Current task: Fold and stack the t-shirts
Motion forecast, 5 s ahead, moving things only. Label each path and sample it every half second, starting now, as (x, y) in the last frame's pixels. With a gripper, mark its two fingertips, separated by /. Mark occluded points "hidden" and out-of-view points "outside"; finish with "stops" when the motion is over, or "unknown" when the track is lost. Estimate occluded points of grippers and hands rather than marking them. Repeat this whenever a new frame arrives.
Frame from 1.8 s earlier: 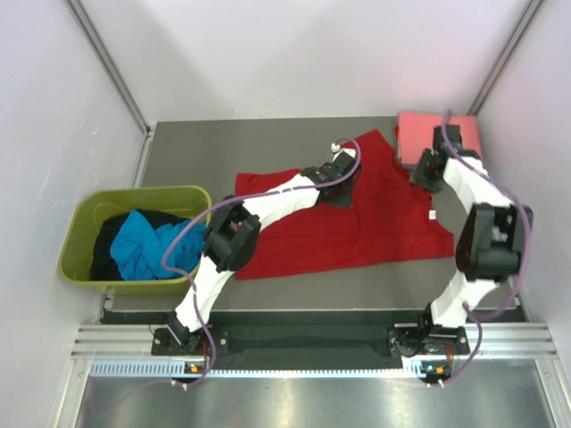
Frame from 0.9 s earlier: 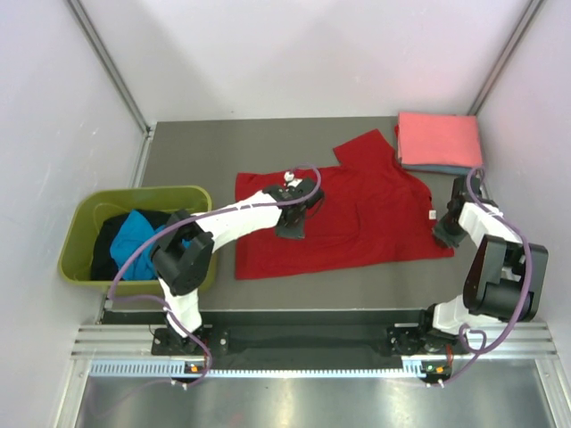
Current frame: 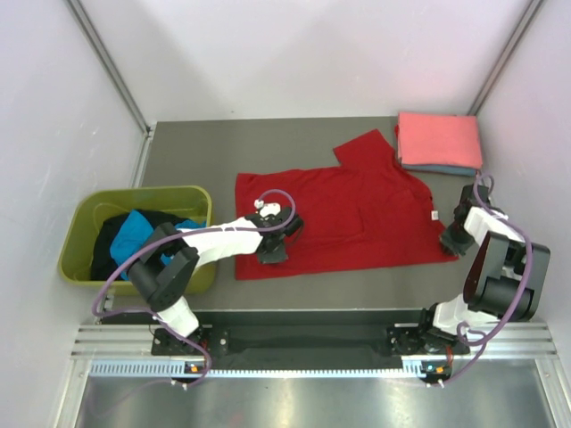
red t-shirt: (350, 218) (350, 219) (351, 219) (351, 219) (351, 219) (351, 219) (355, 224) (359, 230) stops
robot's left gripper: (269, 261)/(275, 261) (264, 250)/(272, 250) (249, 261)/(258, 262) (246, 270)/(256, 274) (248, 276)/(258, 281) (255, 280)/(255, 280) (256, 285)/(256, 285) (257, 292)/(257, 292) (260, 263)/(269, 266) (260, 183)/(260, 183) (251, 185)/(255, 185)
robot's right gripper: (448, 253)/(450, 255) (454, 252)/(463, 259) (453, 254)/(462, 263) (455, 258)/(455, 259) (455, 258)/(455, 259) (455, 258)/(455, 259) (465, 267)/(466, 267) (475, 273)/(475, 274) (478, 257)/(485, 267) (437, 202)/(445, 208) (412, 183)/(420, 187)

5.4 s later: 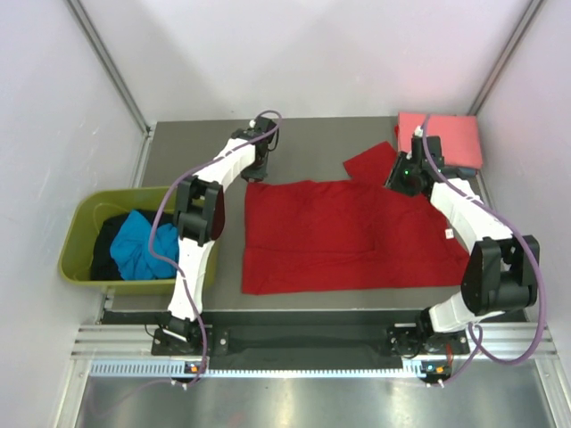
robot's left gripper: (249, 181)/(254, 182) (253, 183)/(253, 183) (251, 182)/(251, 182) (250, 177)/(250, 177) (253, 175)/(253, 175) (263, 171)/(263, 171) (271, 174)/(272, 174) (277, 176)/(278, 177) (263, 168)/(268, 170) (251, 178)/(255, 179) (249, 180)/(254, 182)
robot's right gripper: (385, 185)/(394, 188) (386, 179)/(394, 182) (383, 168)/(392, 170) (372, 147)/(381, 148) (369, 143)/(381, 145) (371, 148)/(383, 151) (359, 158)/(370, 161) (361, 166)/(361, 166) (371, 142)/(372, 142) (381, 155)/(381, 155) (382, 156)/(382, 156)

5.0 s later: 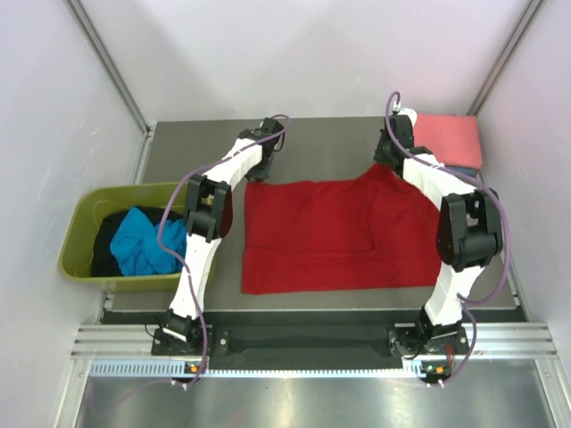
robot's right gripper: (382, 155)/(382, 155) (383, 155)/(383, 155) (387, 156)/(387, 156) (387, 156)/(387, 156) (387, 156)/(388, 156) (392, 155)/(393, 156) (403, 156)/(403, 156) (405, 161)/(405, 161) stops

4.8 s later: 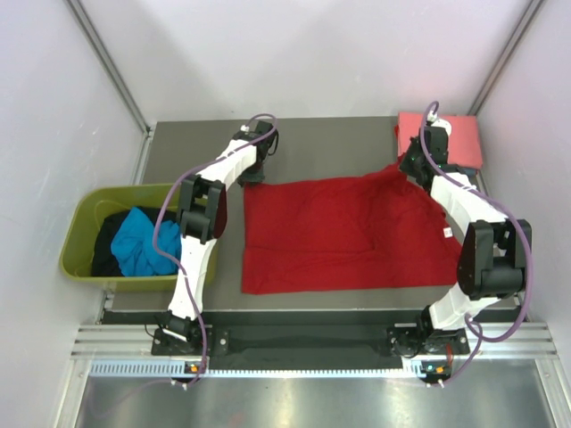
robot's right gripper: (405, 163)/(405, 163) (404, 163)/(405, 163) (403, 163)/(404, 163) (403, 164)/(404, 164) (403, 164)/(404, 164) (403, 165)/(404, 166) (403, 166)/(403, 166) (403, 166)/(404, 166) (411, 166)/(411, 166) (425, 167)/(425, 167) (429, 175)/(430, 176)

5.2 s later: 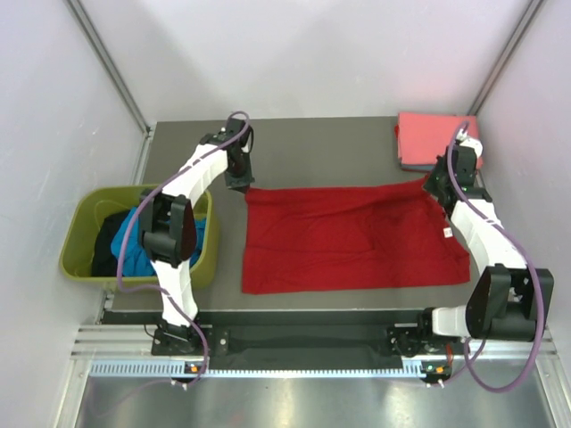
red t-shirt: (356, 237) (357, 244) (358, 249) (359, 250) (359, 250) (359, 250) (358, 249) stops
robot's left gripper: (246, 192)/(246, 192) (248, 211)/(248, 211) (243, 226)/(243, 226) (242, 244)/(242, 244) (243, 240)/(247, 241) (262, 219)/(263, 219) (259, 215)/(259, 215) (250, 212)/(250, 212) (248, 210)/(248, 210) (257, 196)/(259, 196) (278, 213)/(281, 213)
robot's right gripper: (432, 183)/(432, 183) (441, 207)/(441, 208) (441, 228)/(441, 228) (435, 246)/(435, 246) (433, 243)/(440, 249) (415, 225)/(420, 229) (412, 214)/(417, 218) (418, 208)/(423, 212) (423, 203)/(427, 207) (440, 196)/(447, 202) (434, 238)/(439, 243)

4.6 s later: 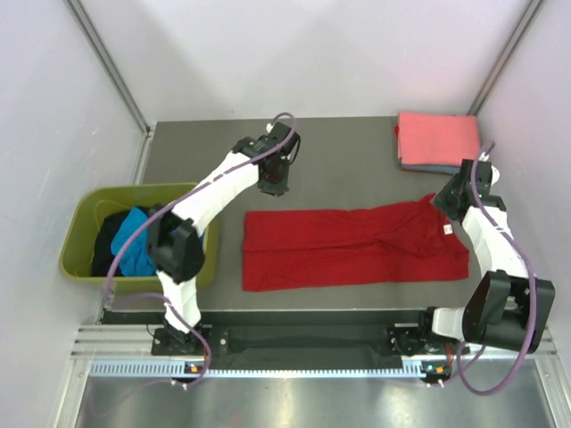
robot's left gripper: (275, 194)/(277, 194) (275, 220)/(278, 220) (276, 222)/(279, 223) (281, 231)/(284, 231) (282, 231)/(285, 231) (282, 231)/(285, 231) (292, 234)/(295, 235) (307, 243)/(310, 243) (292, 221)/(295, 221) (248, 213)/(255, 213) (244, 219)/(252, 220)
robot's right gripper: (436, 204)/(443, 209) (445, 250)/(450, 254) (448, 233)/(456, 239) (421, 230)/(432, 234) (402, 226)/(413, 229) (401, 227)/(403, 227) (397, 238)/(398, 238) (391, 249)/(398, 252) (393, 215)/(399, 217) (407, 196)/(419, 200) (433, 193)/(443, 198)

